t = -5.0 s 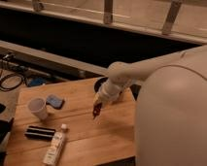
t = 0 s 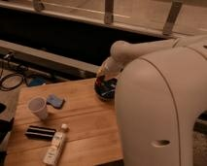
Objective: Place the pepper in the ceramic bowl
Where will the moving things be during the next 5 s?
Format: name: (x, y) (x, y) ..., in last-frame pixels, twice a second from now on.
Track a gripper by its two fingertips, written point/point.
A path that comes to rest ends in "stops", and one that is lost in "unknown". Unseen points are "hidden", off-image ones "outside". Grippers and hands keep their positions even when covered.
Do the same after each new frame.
dark red pepper: (100, 81) (100, 83) (100, 84) (100, 84) (101, 83) (101, 82) (102, 81) (103, 80) (103, 79) (104, 78) (104, 78)
robot's right gripper: (101, 78)/(102, 78) (101, 80)/(103, 80) (102, 81)/(103, 81) (102, 81)/(103, 82) (104, 77)/(105, 77) (106, 76)/(108, 77) (105, 77)/(106, 78) (103, 78)/(106, 79) (101, 77)/(107, 80) (107, 74)/(108, 75) (106, 74)/(109, 76)

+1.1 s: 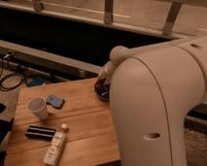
dark red pepper: (100, 84) (100, 83) (101, 83) (101, 82) (102, 81) (103, 80) (103, 79) stops
robot's right gripper: (102, 81)/(103, 82) (102, 80)/(103, 81) (105, 76)/(106, 77) (105, 76)/(106, 77) (105, 77)/(106, 78) (103, 78)/(107, 80) (102, 77)/(106, 79) (107, 73)/(108, 74) (105, 75)/(107, 76) (104, 76)/(106, 78) (102, 76)/(106, 79)

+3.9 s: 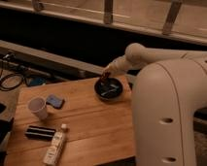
robot's right gripper: (106, 74)/(109, 76) (105, 76)/(107, 77) (103, 77)/(106, 79) (99, 76)/(106, 81) (100, 77)/(103, 80) (97, 77)/(104, 82) (96, 78)/(102, 83) (103, 76)/(104, 77) (100, 76)/(104, 80) (99, 76)/(103, 80) (105, 76)/(106, 77)

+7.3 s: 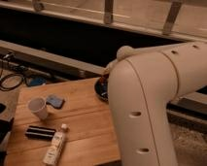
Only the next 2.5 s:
dark red pepper: (104, 80) (109, 80) (111, 82) (110, 83) (109, 85) (108, 86)
robot's right gripper: (103, 75)/(109, 81) (110, 78)/(111, 79) (110, 76)/(116, 86) (106, 73)/(116, 89) (104, 74)/(116, 89) (103, 75)/(112, 87)

